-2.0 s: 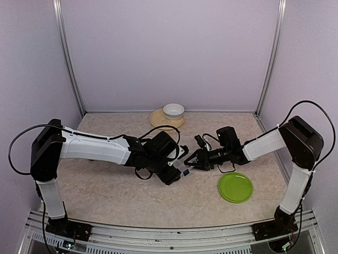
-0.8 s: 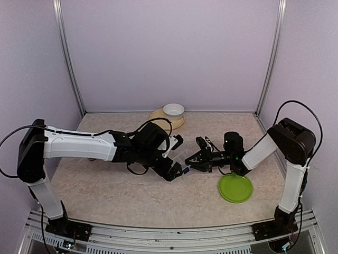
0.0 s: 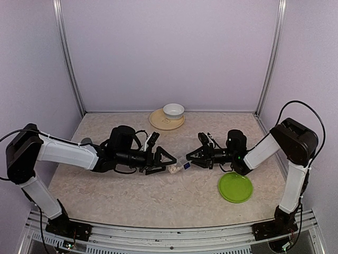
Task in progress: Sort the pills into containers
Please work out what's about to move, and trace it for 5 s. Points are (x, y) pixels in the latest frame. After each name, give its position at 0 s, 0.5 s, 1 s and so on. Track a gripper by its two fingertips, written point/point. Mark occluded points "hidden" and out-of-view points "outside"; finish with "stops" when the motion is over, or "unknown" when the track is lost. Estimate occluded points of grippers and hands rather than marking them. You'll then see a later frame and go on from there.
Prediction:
clear pill organizer with blue latch: (179, 164) (180, 160) (180, 156) (180, 154) (180, 155) (181, 158) (186, 168) (187, 174) stops
robot's left gripper: (166, 168)/(176, 162) (171, 169)/(179, 162) (174, 166)/(179, 161) (176, 165)/(178, 163) (176, 166)/(177, 163) (175, 169)/(176, 166) (176, 179)/(178, 177) (177, 183)/(179, 181) (177, 183)/(179, 181) (178, 182)/(180, 179) (178, 180)/(180, 178)
robot's right gripper: (187, 157)/(187, 160) (188, 155)/(188, 158) (188, 153)/(188, 156) (189, 152)/(188, 154) (189, 153)/(188, 158) (194, 151)/(199, 145) (200, 169)/(202, 143) (190, 185)/(187, 159) (191, 185)/(188, 159) (188, 184)/(186, 160) (187, 181)/(186, 159)

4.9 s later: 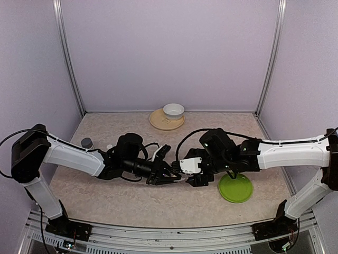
clear pill organizer with blue latch: (187, 174) (187, 174) (187, 175) (186, 174) (186, 174) (182, 174) (177, 171) (173, 167) (170, 164) stops
robot's left gripper: (178, 181)/(180, 178) (178, 181)/(180, 179) (176, 183)/(178, 181) (176, 182)/(178, 180) (176, 181)/(178, 179) (171, 180)/(178, 172) (154, 175)/(162, 167) (140, 165)/(148, 159) (134, 165)/(143, 161) stops
robot's right gripper: (187, 181)/(186, 159) (190, 181)/(187, 155) (190, 184)/(186, 158) (188, 183)/(184, 162) (187, 182)/(184, 163) (185, 181)/(183, 163) (180, 177)/(179, 160) (174, 174)/(174, 158) (172, 172)/(173, 158) stops

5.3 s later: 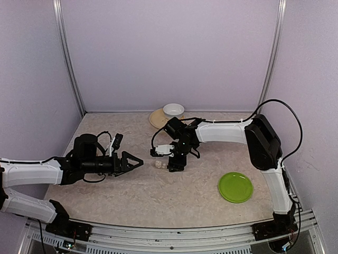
robot's left gripper: (133, 167)/(142, 162) (133, 168)/(142, 163) (133, 167)/(142, 163) (130, 163)/(142, 158) (136, 161)/(152, 156) (144, 166)/(161, 162) (150, 168)/(166, 166) (154, 166)/(165, 166) stops
robot's right gripper: (172, 171)/(172, 157) (172, 172)/(172, 157) (172, 174)/(173, 156) (171, 158)/(175, 139) (173, 152)/(183, 137) (175, 160)/(185, 145) (175, 160)/(185, 144) (177, 161)/(187, 145) (178, 165)/(187, 149) (173, 168)/(179, 149) (173, 172)/(178, 154)

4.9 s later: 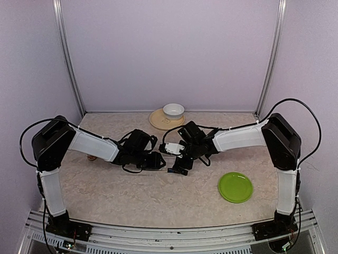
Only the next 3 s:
robot's left gripper: (156, 166)/(164, 166) (156, 166)/(164, 166) (156, 166)/(164, 166) (156, 167)/(165, 167) (151, 165)/(163, 164) (135, 162)/(153, 162) (119, 151)/(138, 151)
robot's right gripper: (173, 172)/(178, 153) (171, 170)/(176, 152) (170, 171)/(171, 152) (171, 168)/(171, 148) (174, 172)/(175, 152) (186, 161)/(195, 141) (214, 143)/(233, 131)

